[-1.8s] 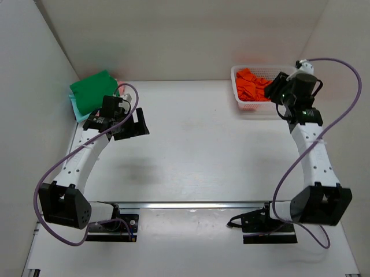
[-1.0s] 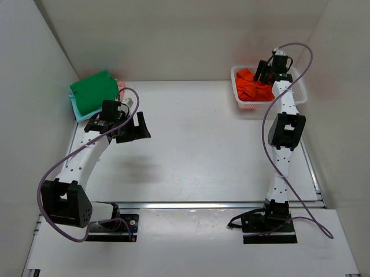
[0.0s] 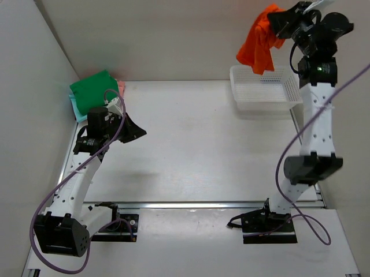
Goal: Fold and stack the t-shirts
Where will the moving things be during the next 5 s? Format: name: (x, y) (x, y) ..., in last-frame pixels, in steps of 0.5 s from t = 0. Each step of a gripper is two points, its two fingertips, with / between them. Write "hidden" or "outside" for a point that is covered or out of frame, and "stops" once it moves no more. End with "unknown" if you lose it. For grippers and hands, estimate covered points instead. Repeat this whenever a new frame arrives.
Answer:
orange t-shirt: (261, 40) (201, 104) (190, 138) (182, 163) (180, 149) (170, 118) (165, 102) (175, 112) (186, 121) (191, 126) (192, 122)
robot's left gripper: (146, 132)/(146, 132) (131, 124)/(135, 123) (152, 165)/(160, 163) (163, 185)/(171, 184) (167, 173)/(167, 173) (112, 86)/(112, 86) (101, 56)/(101, 56) (131, 114)/(143, 110) (140, 164)/(155, 161) (144, 159)/(159, 156) (149, 131)/(149, 131)
robot's right gripper: (267, 14)/(269, 14) (207, 75)/(212, 73) (215, 130)/(226, 130) (220, 161)/(231, 161) (220, 158)/(222, 158) (271, 91)/(273, 92) (266, 99)/(268, 99) (237, 129)/(239, 129) (238, 136)/(239, 136) (238, 139)/(240, 139) (245, 132)/(247, 132)

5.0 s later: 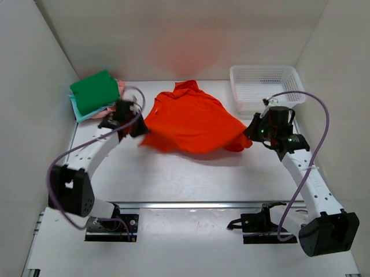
orange t-shirt: (192, 122) (180, 115) (180, 121) (181, 128) (181, 135) (182, 141) (183, 147) stops
robot's left gripper: (149, 131)/(149, 131) (93, 35)/(93, 35) (124, 53)/(124, 53) (106, 43)/(106, 43) (133, 133)/(133, 133) (138, 177)/(138, 177) (139, 180)/(139, 180) (139, 174)/(139, 174) (136, 174)/(136, 174) (131, 169)/(131, 169) (131, 170)/(131, 170)
robot's right gripper: (245, 132)/(247, 132) (280, 80)/(281, 80) (242, 75)/(243, 75) (244, 49)/(245, 49) (236, 133)/(237, 133) (238, 170)/(246, 172) (242, 176)/(253, 180) (239, 189)/(250, 193) (245, 189)/(246, 190) (246, 188)/(251, 191) (246, 188)/(248, 189)

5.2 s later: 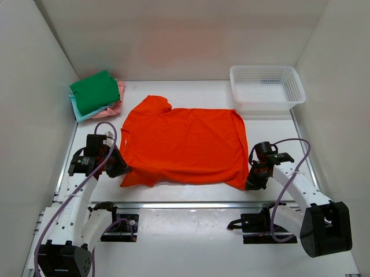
robot's left gripper: (131, 169)/(131, 169) (131, 169)/(131, 169) (127, 169)/(127, 169) (125, 170)/(125, 170) (126, 154)/(126, 154) (129, 146)/(129, 146) (125, 137)/(132, 131) (135, 158)/(141, 153) (130, 163)/(137, 160) (127, 176)/(134, 174) (134, 153)/(139, 151)
robot's right gripper: (246, 187)/(248, 189) (243, 190)/(245, 191) (246, 192)/(248, 193) (248, 180)/(249, 180) (246, 166)/(247, 166) (245, 162)/(246, 163) (245, 144)/(249, 146) (235, 157)/(236, 158) (233, 161)/(234, 162) (239, 175)/(240, 176) (239, 174)/(241, 174)

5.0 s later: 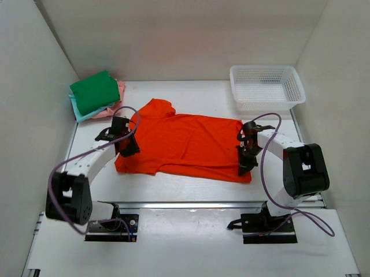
orange t-shirt: (183, 144) (181, 149) (181, 152) (181, 152) (181, 152) (181, 152) (181, 152) (181, 152) (181, 153) (181, 157) (180, 161)
robot's left gripper: (134, 153)/(139, 151) (131, 173)/(137, 172) (127, 177)/(130, 176) (131, 115)/(140, 112) (133, 110)/(140, 107) (144, 113)/(145, 113) (145, 115)/(145, 115) (144, 116)/(144, 116) (138, 113)/(138, 113) (134, 124)/(134, 124) (131, 139)/(131, 139)
robot's right gripper: (239, 174)/(241, 174) (239, 175)/(240, 175) (240, 181)/(241, 181) (238, 143)/(239, 143) (237, 134)/(238, 134) (235, 125)/(242, 127) (231, 125)/(238, 127) (233, 123)/(234, 123) (236, 120)/(238, 120) (246, 131)/(247, 131) (242, 147)/(243, 147)

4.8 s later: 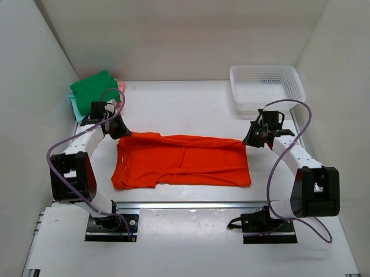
robot's left gripper: (131, 134)/(131, 134) (129, 144)/(129, 144) (129, 152)/(129, 152) (126, 160)/(132, 157) (125, 153)/(131, 149) (128, 151)/(133, 147) (130, 151)/(134, 147) (131, 153)/(135, 149) (132, 155)/(136, 152) (132, 155)/(137, 152) (136, 160)/(140, 157)
robot's right gripper: (243, 142)/(244, 142) (247, 155)/(248, 155) (248, 157)/(249, 157) (247, 159)/(251, 161) (211, 155)/(212, 155) (188, 177)/(189, 176) (186, 172)/(187, 172) (191, 161)/(191, 160) (188, 149)/(189, 148) (190, 161)/(191, 161) (194, 163)/(195, 163)

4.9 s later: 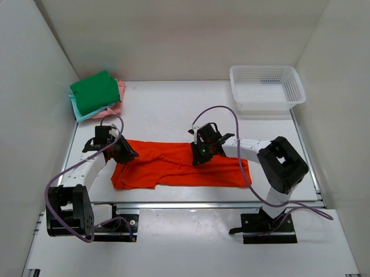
orange t-shirt: (181, 164) (184, 158) (185, 150) (183, 146) (180, 143) stops
robot's left gripper: (135, 158)/(138, 155) (143, 158)/(147, 156) (159, 115)/(161, 114) (171, 105)/(175, 105) (141, 93)/(145, 91) (147, 125)/(151, 122) (149, 122)/(154, 119) (151, 117)/(151, 117) (163, 103)/(164, 103) (154, 118)/(160, 114) (147, 109)/(152, 106)
robot's right gripper: (193, 164)/(194, 164) (217, 147)/(219, 147) (211, 169)/(212, 169) (185, 178)/(186, 178) (187, 163)/(188, 162) (198, 159)/(199, 159) (199, 159)/(200, 159) (200, 160)/(201, 160) (201, 161)/(202, 160) (193, 166)/(194, 166) (173, 176)/(174, 175)

